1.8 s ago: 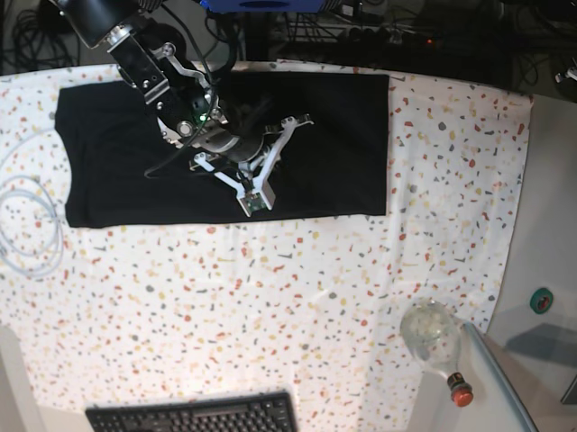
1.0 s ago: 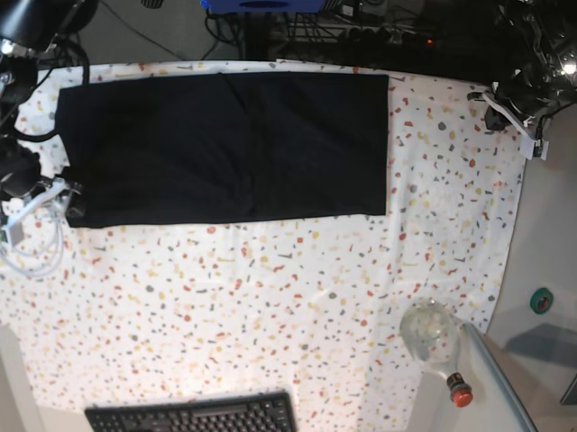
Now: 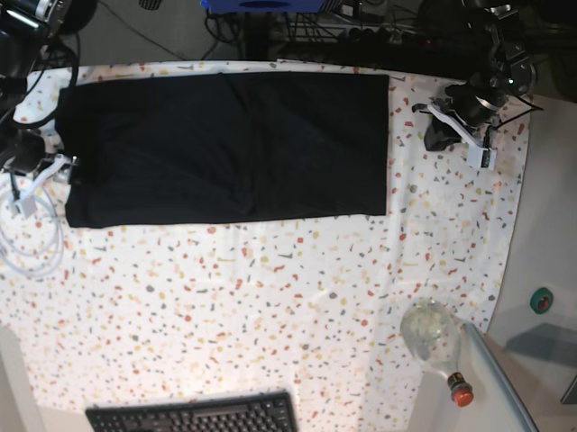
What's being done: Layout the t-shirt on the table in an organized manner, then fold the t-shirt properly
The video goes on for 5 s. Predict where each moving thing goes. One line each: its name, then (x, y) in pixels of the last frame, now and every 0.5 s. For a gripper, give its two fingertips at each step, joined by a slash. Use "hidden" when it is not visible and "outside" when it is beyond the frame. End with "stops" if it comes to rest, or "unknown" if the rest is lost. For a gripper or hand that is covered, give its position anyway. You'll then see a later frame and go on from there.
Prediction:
black t-shirt: (225, 148) (225, 148) (225, 148) (225, 148) (230, 148) (251, 149) (288, 148) (296, 146) stops
robot's left gripper: (426, 144)/(426, 144) (407, 152)/(407, 152) (392, 151)/(392, 151) (394, 151)/(394, 151) (390, 152)/(390, 152) (367, 155)/(367, 155) (366, 157)/(366, 157) (368, 157)/(368, 157) (369, 155)/(369, 155) (439, 161)/(439, 161) (534, 126)/(534, 126)
robot's right gripper: (89, 184)/(65, 177) (98, 177)/(77, 173) (91, 185)/(89, 184) (92, 180)/(87, 179) (89, 183)/(87, 183) (189, 183)/(187, 184) (305, 182)/(303, 184) (347, 159)/(345, 160) (366, 178)/(364, 179) (360, 181)/(357, 182) (364, 174)/(342, 180)

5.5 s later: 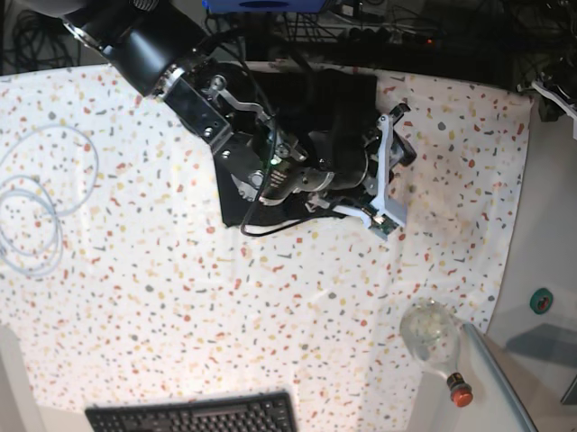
robot's left gripper: (544, 116)/(544, 116) (558, 110)/(558, 110) (558, 110)/(558, 110) (558, 109)/(557, 109) (557, 109)/(557, 109) (557, 109)/(557, 109) (557, 109)/(557, 109) (541, 109)/(541, 109) (446, 138)/(446, 138) (414, 137)/(371, 123) (391, 139)/(351, 134)
robot's right gripper: (409, 167)/(389, 182) (338, 139)/(338, 139) (379, 94)/(379, 94) (354, 199)/(328, 211) (362, 201)/(326, 213) (370, 210)/(369, 210) (379, 203)/(378, 204) (416, 226)/(390, 238) (340, 156)/(340, 156) (250, 201)/(250, 202) (240, 197)/(239, 197)

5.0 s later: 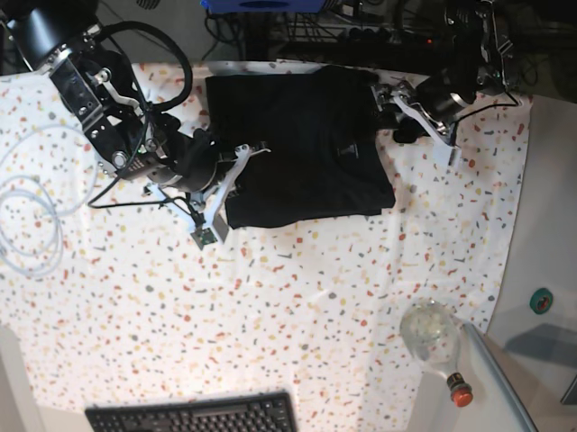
black t-shirt: (298, 147) (303, 146) (296, 150) (265, 170) (260, 173) (261, 172) (259, 175) (259, 175) (258, 172) (257, 167) (253, 166)
robot's left gripper: (391, 139)/(351, 134) (365, 147)/(349, 145) (345, 178)/(342, 175) (257, 221)/(257, 217) (258, 214)/(257, 210) (262, 222)/(262, 216) (262, 257)/(259, 222) (408, 242)/(408, 242) (541, 118)/(541, 119) (536, 118)/(536, 118) (502, 112)/(501, 112)
robot's right gripper: (240, 197)/(239, 197) (218, 203)/(217, 203) (127, 221)/(126, 221) (88, 194)/(88, 194) (81, 186)/(81, 186) (82, 190)/(82, 189) (87, 190)/(86, 190) (168, 182)/(167, 182) (221, 149)/(220, 149) (223, 140)/(222, 140) (203, 249)/(202, 249)

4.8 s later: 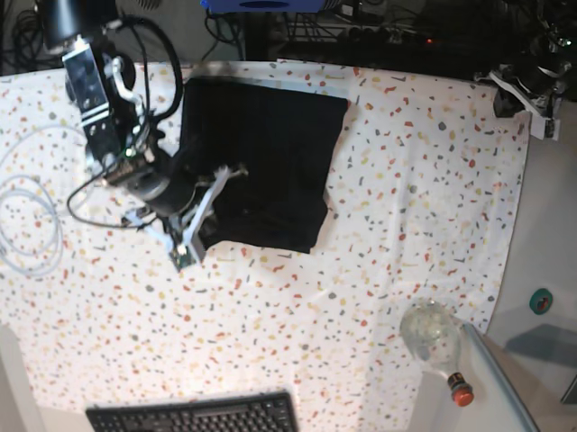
black t-shirt: (255, 165) (250, 168) (245, 172) (243, 175) (242, 178) (243, 180) (244, 182) (244, 182) (242, 182) (236, 180) (236, 178)
robot's left gripper: (501, 112)/(501, 112) (502, 109)/(502, 109) (501, 108)/(501, 108) (499, 101)/(499, 101) (499, 103)/(499, 103) (497, 96)/(497, 96) (497, 97)/(497, 97) (467, 121)/(467, 121) (349, 178)/(349, 178) (329, 141)/(329, 141) (292, 152)/(292, 152)
robot's right gripper: (214, 231)/(213, 231) (188, 238)/(187, 238) (213, 274)/(213, 274) (298, 263)/(273, 271) (285, 263)/(284, 263) (285, 275)/(284, 276) (268, 287)/(267, 287) (226, 298)/(201, 298) (139, 187)/(138, 187) (115, 171)/(114, 170) (176, 154)/(176, 154)

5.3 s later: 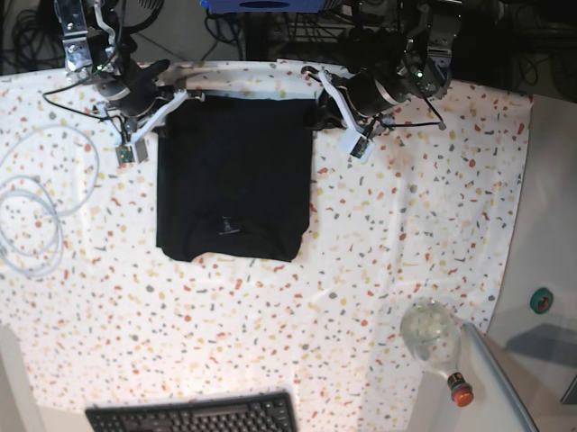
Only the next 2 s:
robot's left gripper: (310, 125)/(310, 125) (347, 115)/(347, 115) outside outside outside
robot's right gripper: (167, 141)/(167, 141) (127, 135)/(126, 135) outside outside outside

